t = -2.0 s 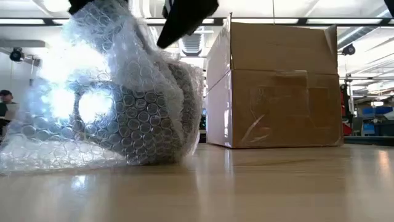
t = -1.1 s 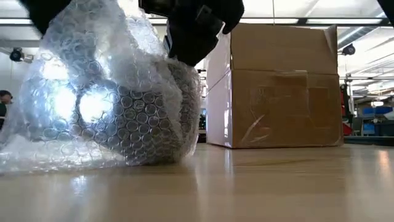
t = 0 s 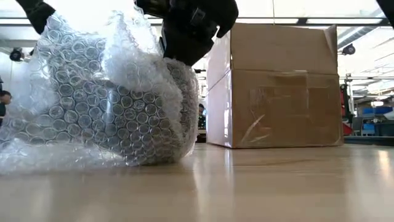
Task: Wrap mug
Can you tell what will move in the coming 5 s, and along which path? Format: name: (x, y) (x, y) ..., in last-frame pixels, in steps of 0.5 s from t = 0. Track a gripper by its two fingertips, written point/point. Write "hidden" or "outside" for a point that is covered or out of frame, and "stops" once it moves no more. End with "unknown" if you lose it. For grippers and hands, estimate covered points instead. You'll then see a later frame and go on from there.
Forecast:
bubble wrap sheet: (105, 97) (103, 93) (103, 91) (108, 93) (110, 94) (109, 93) (111, 93) (114, 93) (111, 91) (105, 91) (103, 92)
left gripper: (111, 114)/(95, 114) (123, 75)/(109, 75) (131, 44)/(118, 44) (122, 42)/(110, 42) (117, 40)/(105, 41) (117, 40)/(105, 41) (117, 40)/(105, 41) (117, 40)/(105, 41) (117, 40)/(105, 41) (136, 34)/(125, 32) (145, 30)/(133, 28)
right gripper: (171, 79)/(166, 74) (173, 79)/(168, 74) (174, 77)/(169, 72) (175, 65)/(172, 60) (178, 50)/(175, 45) (184, 37)/(182, 32) (193, 35)/(191, 30) (200, 65)/(196, 60) (190, 67)/(185, 62) (183, 70)/(178, 65) (179, 72)/(174, 67)

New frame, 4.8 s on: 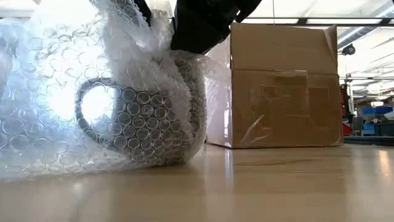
dark mug: (148, 113) (148, 113) (148, 113) (149, 114) (150, 114) (148, 113) (150, 112) (155, 110) (158, 111) stops
bubble wrap sheet: (102, 91) (105, 92) (108, 93) (112, 94) (118, 96) (121, 99) (127, 101) (132, 98) (135, 99) (132, 102) (135, 102)
left gripper: (148, 30)/(137, 27) (140, 31)/(127, 29) (132, 33)/(118, 31) (126, 35)/(111, 33) (126, 38)/(112, 38) (129, 63)/(117, 63) (135, 69)/(124, 69) (142, 69)/(131, 69) (147, 67)/(135, 68) stops
right gripper: (179, 72)/(174, 67) (179, 72)/(174, 67) (179, 72)/(174, 67) (179, 66)/(175, 61) (184, 36)/(182, 31) (172, 65)/(168, 60) (185, 80)/(180, 75) (190, 81)/(185, 76) (191, 63)/(186, 58) (190, 59)/(184, 54) (196, 67)/(190, 63)

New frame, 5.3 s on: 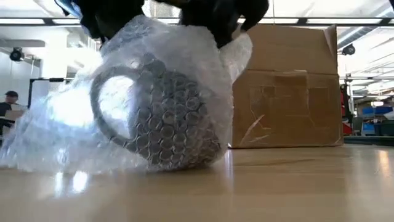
dark mug: (163, 112) (163, 112) (163, 112) (164, 111) (166, 109) (169, 108) (170, 108) (168, 108) (155, 99) (147, 98) (140, 99)
bubble wrap sheet: (140, 101) (139, 103) (138, 104) (138, 104) (143, 103) (148, 99) (154, 102) (152, 102) (127, 92) (120, 91) (117, 92)
left gripper: (151, 67)/(140, 69) (151, 68)/(140, 70) (152, 68)/(141, 70) (157, 66)/(145, 69) (161, 65)/(150, 67) (161, 65)/(150, 68) (163, 68)/(151, 71) (160, 67)/(149, 70) (141, 58)/(129, 61) (118, 51)/(105, 53) (95, 45)/(80, 46)
right gripper: (203, 71)/(197, 67) (239, 62)/(234, 57) (239, 72)/(234, 67) (213, 65)/(208, 60) (204, 70)/(199, 65) (201, 65)/(195, 59) (216, 67)/(209, 62) (244, 78)/(237, 73) (213, 64)/(208, 58) (208, 62)/(203, 55) (208, 63)/(203, 55)

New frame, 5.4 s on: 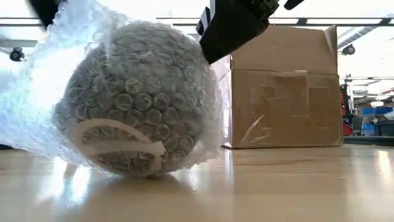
dark mug: (135, 99) (154, 100) (230, 111) (233, 111) stops
bubble wrap sheet: (114, 93) (133, 97) (226, 107) (230, 106) (233, 104) (242, 103) (245, 103) (240, 104) (235, 105) stops
left gripper: (77, 40)/(62, 41) (134, 89)/(102, 91) (192, 116)/(133, 104) (194, 68)/(136, 62) (208, 55)/(145, 53) (197, 39)/(137, 41) (190, 35)/(139, 38) (191, 48)/(157, 51) (193, 61)/(174, 64) (194, 69)/(186, 72) (196, 68)/(187, 72)
right gripper: (208, 64)/(203, 55) (215, 67)/(210, 60) (215, 63)/(209, 59) (218, 62)/(212, 58) (225, 59)/(220, 55) (227, 75)/(221, 71) (232, 84)/(225, 79) (241, 80)/(233, 76) (249, 77)/(241, 72) (250, 82)/(242, 77) (219, 61)/(215, 57)

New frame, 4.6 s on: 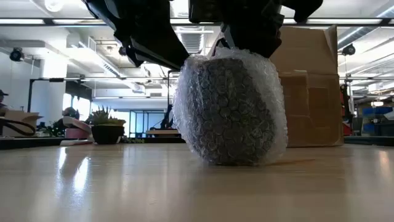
dark mug: (233, 111) (236, 110) (238, 110) (239, 110) (241, 109) (222, 106) (220, 107) (220, 112) stops
bubble wrap sheet: (230, 107) (234, 104) (238, 105) (239, 104) (241, 104) (225, 105) (222, 105) (217, 111) stops
left gripper: (195, 69)/(186, 72) (196, 68)/(187, 72) (195, 68)/(187, 72) (195, 69)/(188, 72) (196, 70)/(190, 74) (193, 67)/(185, 71) (184, 72)/(176, 76) (167, 89)/(162, 92) (164, 94)/(159, 97) (163, 94)/(158, 97) (161, 98)/(156, 102)
right gripper: (247, 85)/(240, 80) (212, 55)/(209, 52) (222, 79)/(215, 74) (237, 64)/(230, 59) (265, 84)/(257, 78) (254, 106)/(245, 100) (231, 58)/(225, 52) (220, 86)/(213, 81) (212, 59)/(207, 55) (220, 52)/(215, 47) (228, 101)/(211, 80)

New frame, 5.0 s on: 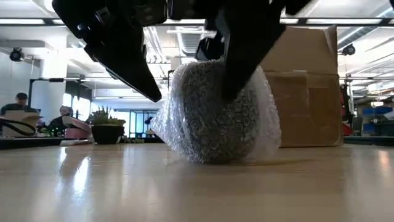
dark mug: (220, 112) (227, 71) (237, 1) (251, 2) hidden hidden hidden hidden hidden hidden hidden
bubble wrap sheet: (219, 109) (224, 73) (237, 1) (251, 2) hidden hidden hidden hidden hidden hidden hidden
left gripper: (161, 98)/(156, 102) (163, 95)/(158, 99) (166, 90)/(161, 94) (175, 83)/(170, 87) (174, 83)/(169, 87) (173, 83)/(167, 88) (170, 52)/(150, 62) (166, 20)/(133, 36) (155, 15)/(118, 40) (144, 43)/(109, 65) (142, 52)/(111, 75)
right gripper: (228, 101)/(211, 80) (229, 100)/(213, 73) outside outside outside (259, 83)/(243, 74) outside outside (287, 6)/(285, 16) (273, 26)/(294, 57) (291, 36)/(308, 73)

